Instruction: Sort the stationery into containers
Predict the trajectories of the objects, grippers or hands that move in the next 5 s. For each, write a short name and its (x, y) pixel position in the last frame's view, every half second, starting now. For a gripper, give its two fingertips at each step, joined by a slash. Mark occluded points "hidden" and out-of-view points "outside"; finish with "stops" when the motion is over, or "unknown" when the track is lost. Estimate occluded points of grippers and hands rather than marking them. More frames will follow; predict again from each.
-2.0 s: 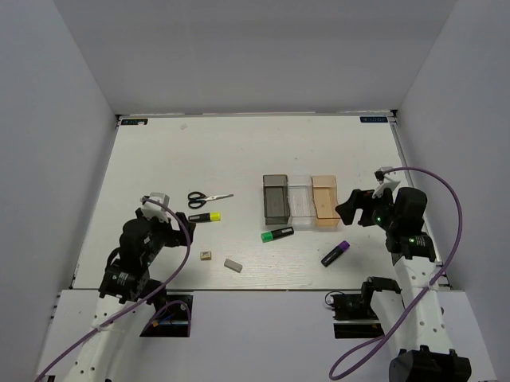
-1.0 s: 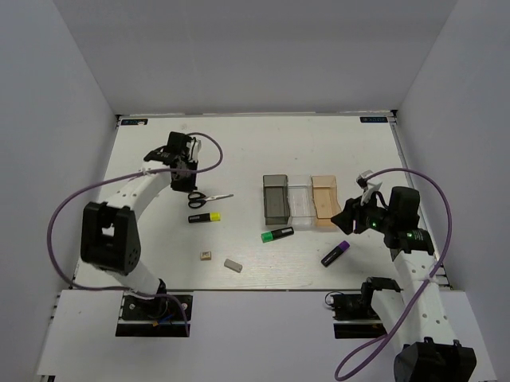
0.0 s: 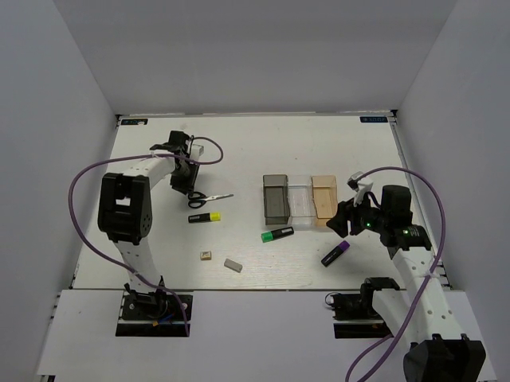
black-handled scissors: (207, 199) (207, 197) (212, 188) (236, 179) (266, 174) (277, 177) hidden (281, 181) (279, 185) (277, 185) hidden
robot's left gripper: (187, 193)/(193, 195) (189, 193)/(194, 194) (193, 194)/(193, 194) (219, 173)/(219, 173) (246, 186)/(246, 186) (253, 182)/(253, 182) (259, 186)/(259, 186) (259, 191)/(259, 191) (259, 195)/(263, 195) (258, 196)/(265, 195) (250, 197)/(250, 197)

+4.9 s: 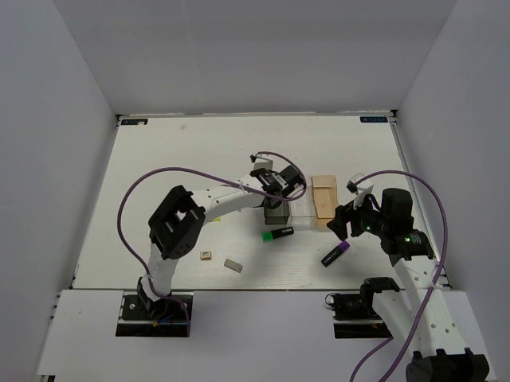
black-handled scissors: hidden (273, 188) (273, 188) (273, 188) (273, 188) (273, 188) (274, 191) (276, 198) stops
robot's left gripper: (252, 198)/(252, 198) (234, 198)/(234, 198) (248, 196)/(248, 196) (254, 197)/(254, 197) (258, 195)/(258, 195) (258, 199)/(258, 199) (260, 196)/(260, 196) (265, 196)/(265, 196) (266, 194)/(269, 193) (203, 204)/(207, 202) (199, 227)/(209, 216)
robot's right gripper: (328, 223)/(344, 212) (328, 223)/(344, 212) (327, 223)/(343, 212) (327, 223)/(343, 213) (327, 224)/(343, 213) (327, 224)/(343, 213) (327, 224)/(343, 213) (327, 224)/(343, 213) (327, 224)/(343, 213) (331, 224)/(335, 221) (328, 226)/(337, 219)

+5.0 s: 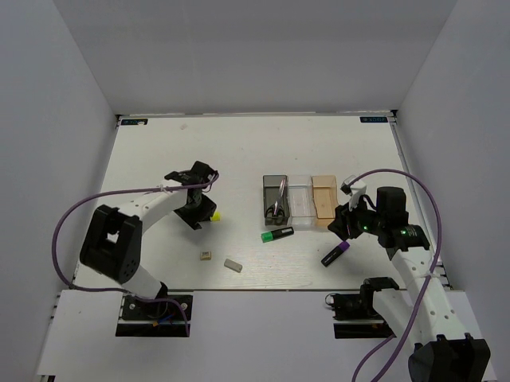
yellow highlighter: (204, 217) (204, 217) (201, 221) (227, 198) (295, 170) (301, 191) (300, 198) stops
robot's left gripper: (199, 227)/(209, 216) (200, 222)/(208, 212) (198, 226)/(202, 220) (228, 197)/(235, 193) (292, 171)/(300, 171) (298, 183)/(308, 183) (299, 185)/(299, 185) (223, 238)/(240, 249) (208, 252)/(225, 262) (207, 252)/(225, 262) (208, 258)/(226, 268)
robot's right gripper: (328, 226)/(337, 219) (328, 226)/(338, 219) (328, 226)/(338, 219) (333, 223)/(333, 223) (328, 226)/(342, 217) (328, 226)/(345, 215) (329, 229)/(333, 224) (337, 274)/(330, 257) (341, 269)/(333, 253) (341, 262)/(333, 247) (341, 256)/(338, 250)

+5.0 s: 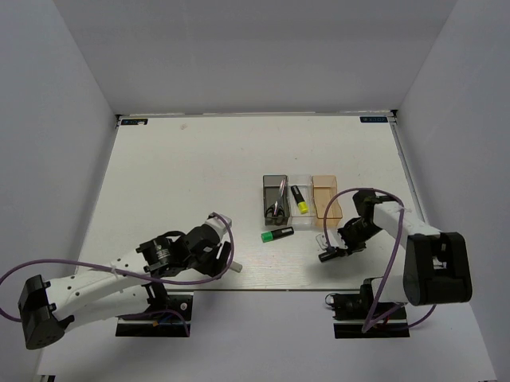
purple highlighter: (334, 253) (328, 252) (316, 202) (307, 192) (298, 204) (295, 208) stops
green highlighter: (277, 234) (277, 234) (277, 234) (277, 234) (277, 234) (277, 234) (277, 234) (277, 234) (279, 239) (294, 216) (311, 183)
robot's left gripper: (207, 257)/(225, 267) (212, 259)/(230, 271) (218, 259)/(235, 272) (225, 254)/(243, 269) (241, 240)/(258, 259) (259, 230)/(268, 239) (263, 230)/(273, 240) (263, 233)/(273, 242) (269, 240)/(274, 246) (273, 237)/(278, 243) (299, 191)/(306, 194)
robot's right gripper: (341, 255)/(338, 250) (335, 254)/(333, 248) (318, 207)/(321, 203) (304, 196)/(309, 195) (299, 198)/(314, 196) (313, 200)/(313, 200) (319, 204)/(319, 204) (322, 207)/(322, 207) (325, 205)/(326, 204) (326, 205)/(328, 204) (332, 202)/(341, 199)

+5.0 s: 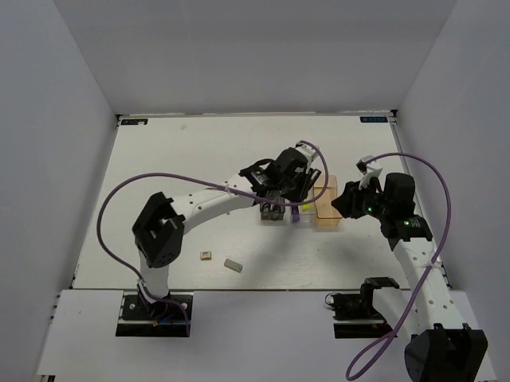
green highlighter: (311, 183) (304, 195) (299, 205) stops
grey eraser: (233, 265) (233, 265) (233, 265) (233, 265) (233, 265) hidden hidden hidden hidden hidden (326, 198)
robot's left gripper: (299, 191)/(306, 194) (295, 198)/(305, 200) (286, 203)/(286, 203) (193, 244)/(213, 239) (170, 254)/(190, 243) (162, 259)/(180, 247) (160, 259)/(179, 247) (176, 264)/(185, 260) (189, 260)/(210, 254) (190, 261)/(212, 255) (194, 259)/(213, 254)
robot's right gripper: (332, 202)/(341, 199) (337, 199)/(349, 196) (335, 202)/(335, 202) (285, 253)/(286, 240) (252, 275)/(255, 252) (228, 267)/(231, 261) (225, 264)/(229, 255) (244, 249)/(244, 249) (303, 190)/(304, 190) (323, 188)/(326, 187) (320, 187)/(332, 182)

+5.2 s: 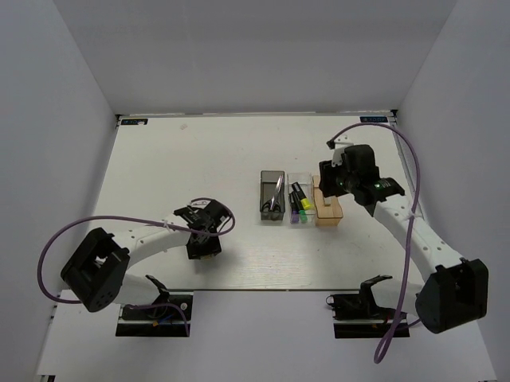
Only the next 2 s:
small tan eraser: (206, 255) hidden hidden (328, 214) (327, 221)
robot's left gripper: (200, 257)/(214, 253) (223, 245)/(233, 245) (326, 196)/(335, 197) (321, 195)/(333, 195) (310, 205)/(311, 205)
robot's right gripper: (320, 186)/(334, 182) (333, 197)/(344, 194) (367, 195)/(372, 195) (370, 194)/(381, 195) (359, 195)/(386, 196)

